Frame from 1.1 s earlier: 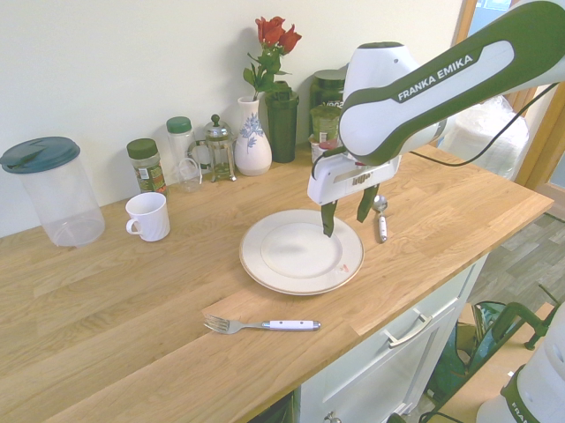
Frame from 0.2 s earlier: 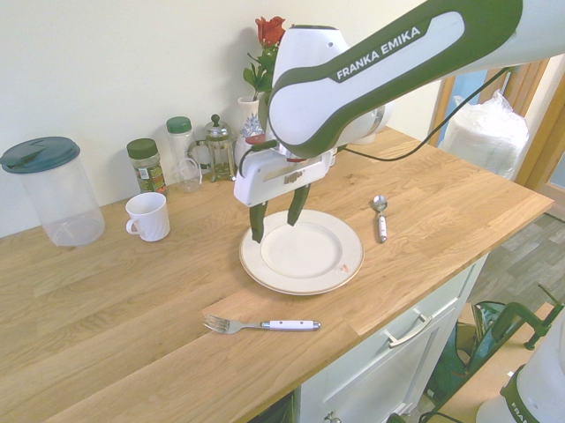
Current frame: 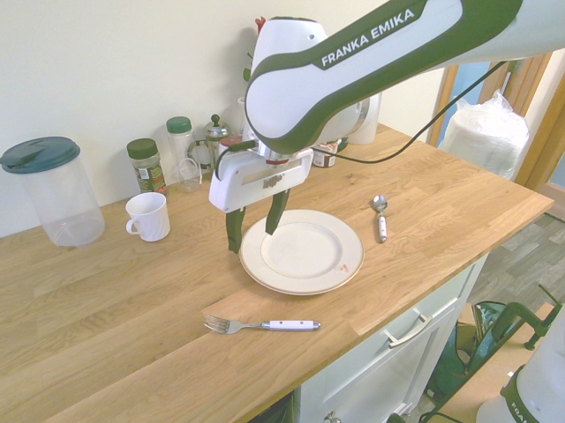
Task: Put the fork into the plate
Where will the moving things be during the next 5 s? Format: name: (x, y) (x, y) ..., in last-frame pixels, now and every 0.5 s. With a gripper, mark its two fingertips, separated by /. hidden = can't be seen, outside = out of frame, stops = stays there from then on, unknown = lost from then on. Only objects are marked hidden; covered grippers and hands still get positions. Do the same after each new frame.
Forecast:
fork with white handle: (262, 325) (262, 325) (262, 325) (262, 325) (262, 325) (262, 325) (266, 317) (253, 306) (259, 263) (285, 247) (299, 248)
Franka robot gripper: (234, 252)/(269, 234) (235, 293)/(267, 264) (270, 338)/(294, 299) (276, 352)/(296, 309) (279, 348)/(298, 310) (284, 338)/(296, 316) (287, 332)/(291, 323) (274, 321)/(278, 314) (276, 278)/(281, 271) (300, 260)/(306, 254) (315, 261)/(320, 254)

